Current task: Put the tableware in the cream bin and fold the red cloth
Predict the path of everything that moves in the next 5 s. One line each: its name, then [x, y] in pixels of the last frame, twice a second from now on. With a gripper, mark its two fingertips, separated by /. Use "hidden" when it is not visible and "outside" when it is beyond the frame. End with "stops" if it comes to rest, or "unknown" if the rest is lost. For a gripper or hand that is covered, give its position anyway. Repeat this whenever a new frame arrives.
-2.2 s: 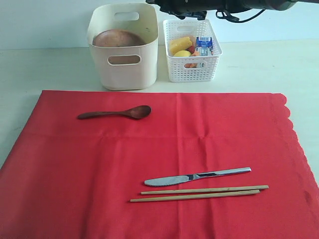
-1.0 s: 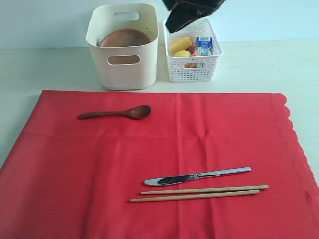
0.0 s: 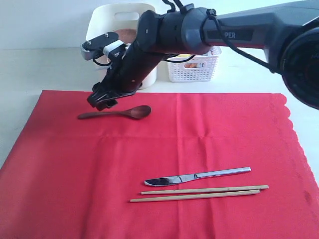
dark wooden spoon: [119, 113] [119, 113] [120, 115] [121, 116] [121, 116] [122, 117] [131, 121] [102, 33] [101, 16] [124, 37] [138, 46]
robot's right gripper: [98, 107]/[118, 95] [108, 121]/[123, 106] [118, 116]/[121, 111] [120, 118]/[123, 113] [122, 113]/[123, 113] [111, 114]/[120, 104] [125, 121]/[127, 118] [95, 32]/[98, 29] outside outside/[125, 2] [84, 9]/[107, 7]

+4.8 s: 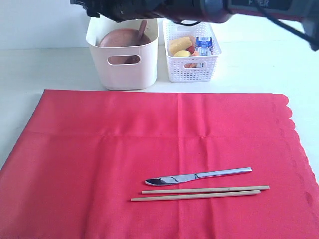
steel table knife: [196, 177] [196, 177] [196, 177] [196, 177] [196, 177] [196, 175] [194, 165] [193, 156] [181, 124] [151, 41] [129, 23]
wooden chopstick: [196, 196] [196, 196] [196, 196] [196, 196] [196, 196] [196, 196] [198, 194] [200, 193] stops
robot's right gripper: [84, 4]/[111, 7] [109, 15]/[110, 15] [157, 71]/[157, 71] [204, 159]/[205, 158] [201, 190]/[204, 175] [197, 177]/[200, 162] [201, 182]/[203, 167] [202, 178]/[202, 172] [184, 131]/[184, 125] [138, 23]/[142, 18] outside

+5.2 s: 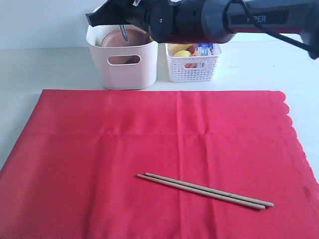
dark wooden spoon: [140, 47] [134, 49] [120, 54] stops
steel table knife: [121, 21] [116, 28] [112, 45] stops
wooden chopstick: [210, 190] [210, 190] [210, 190] [210, 190] [210, 190] [210, 190] [209, 189] [210, 186] [211, 181] [211, 182] [208, 184]
wooden chopstick: [201, 192] [201, 192] [201, 192] [201, 192] [201, 192] [201, 192] [200, 196] [200, 195] [201, 191] [202, 189] [205, 186]
robot's right gripper: outside outside outside [109, 17]/[113, 15] [155, 55]/[155, 54] [189, 143]/[189, 143] [186, 198]/[194, 184] [191, 203]/[199, 188] [180, 189]/[197, 167] [188, 195]/[201, 177] [195, 191]/[199, 184]

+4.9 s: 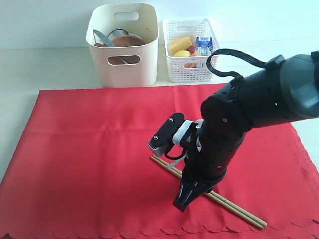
wooden chopstick: [210, 190] [198, 157] [126, 45] [115, 14] [115, 36] [115, 40] stops
wooden chopstick: [207, 193] [195, 159] [121, 46] [112, 15] [111, 37] [111, 41] stops
robot's right gripper: [194, 190]/[199, 184] [184, 160]/[189, 153] [116, 50]/[122, 42] outside outside outside [139, 2]/[139, 2] [201, 3]/[201, 3] [255, 1]/[255, 1] [248, 69]/[248, 69] [232, 102]/[233, 102]

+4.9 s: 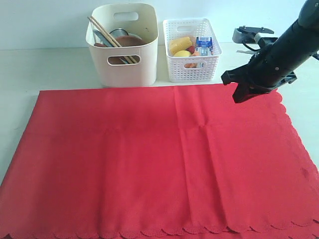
red scalloped cloth: [160, 165] [160, 165] [160, 165] [158, 165] [142, 166] [131, 166] [134, 166] [139, 167] [145, 167] [155, 170] [165, 173]
robot's left gripper: outside [2, 125]/[31, 120] [23, 147]/[52, 145] [37, 148]/[39, 148] [4, 150]/[5, 150] outside outside [35, 49]/[36, 49] [147, 84]/[148, 85] [234, 129]/[235, 129] [258, 134]/[275, 148]
robot's right gripper: [235, 99]/[235, 99] [229, 104]/[229, 104] [228, 103]/[229, 103] [228, 103]/[229, 103] [218, 105]/[218, 105] [184, 144]/[184, 144] [181, 154]/[181, 153] [160, 138]/[160, 138] [220, 51]/[220, 51] [260, 41]/[261, 41] [274, 28]/[274, 28]

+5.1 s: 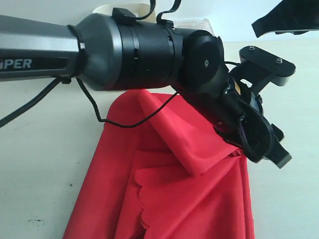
red scalloped cloth: [167, 174] [167, 174] [167, 174] [168, 174] [168, 170] [168, 170] [168, 170] [179, 174] [190, 178] stops
robot's left gripper: [260, 134]/[291, 160] [197, 100]/[202, 105] [103, 78]/[103, 78] [93, 100]/[93, 101] [135, 134]/[135, 134] [158, 190]/[159, 190] [180, 210]/[181, 211] [142, 170]/[142, 170] [169, 200]/[170, 201] [223, 226]/[224, 227] [155, 153]/[156, 154]
robot's right gripper: [276, 27]/[277, 27] [269, 33]/[269, 33] [156, 125]/[156, 125] [194, 129]/[194, 129] [242, 57]/[242, 57] [213, 117]/[213, 117] [215, 128]/[215, 128] [216, 128]/[216, 128] [217, 128]/[217, 128] [217, 128]/[217, 128] [223, 126]/[223, 126]

